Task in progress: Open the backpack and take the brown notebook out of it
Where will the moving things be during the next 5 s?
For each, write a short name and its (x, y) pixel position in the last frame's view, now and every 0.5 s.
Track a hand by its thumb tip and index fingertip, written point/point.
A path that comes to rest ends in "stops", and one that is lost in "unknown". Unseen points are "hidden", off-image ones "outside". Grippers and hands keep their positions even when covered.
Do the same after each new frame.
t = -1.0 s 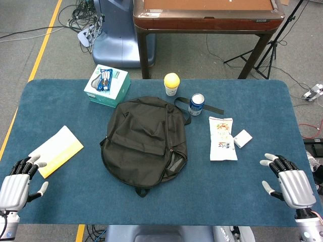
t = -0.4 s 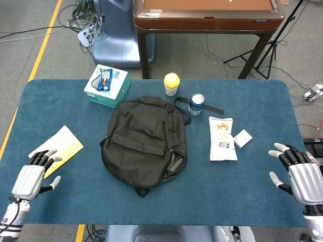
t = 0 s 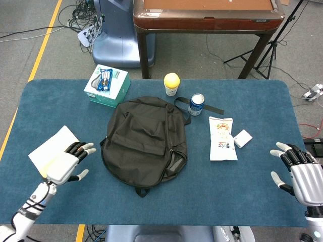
left robot hand: (87, 171)/(95, 150) (110, 171)/(125, 151) (120, 167)/(131, 152) (125, 158)/(126, 151) (128, 147)/(127, 140) (134, 130)/(129, 125) (135, 124)/(130, 120) (135, 123)/(129, 119) (134, 122)/(128, 119) (132, 122)/(127, 119) (130, 122)/(124, 118)
right robot hand: (272, 172)/(271, 152) (274, 175)/(272, 154) (278, 176)/(277, 155) (276, 177)/(275, 156) (261, 182)/(257, 161) (228, 190)/(217, 172) (193, 189)/(180, 174) (174, 177)/(163, 164) (169, 172)/(158, 157) (167, 169)/(157, 153) (164, 167)/(154, 151)

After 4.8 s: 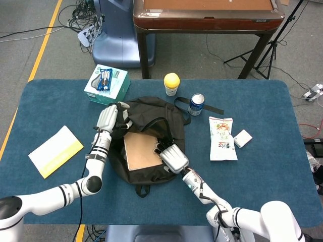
brown spiral notebook: (143, 149) (142, 149) (141, 148) (138, 147) (137, 146) (142, 148) (159, 157) (185, 158) (202, 154) (206, 148) (203, 142)
left robot hand: (131, 122)/(125, 118) (129, 122)/(123, 118) (127, 121)/(121, 117) (125, 121)/(119, 117) (125, 120)/(119, 117) (124, 120)/(118, 116) (124, 124)/(118, 119) (125, 133)/(126, 124) (128, 143)/(132, 123) (128, 149)/(130, 118) (120, 150)/(119, 116)
right robot hand: (165, 167)/(155, 151) (162, 166)/(152, 150) (159, 165)/(149, 149) (156, 163)/(146, 149) (153, 159)/(146, 149) (156, 156)/(151, 149) (171, 153)/(166, 146) (203, 149)/(197, 141) (222, 147)/(215, 138) (221, 143)/(216, 133) (214, 134)/(208, 125)

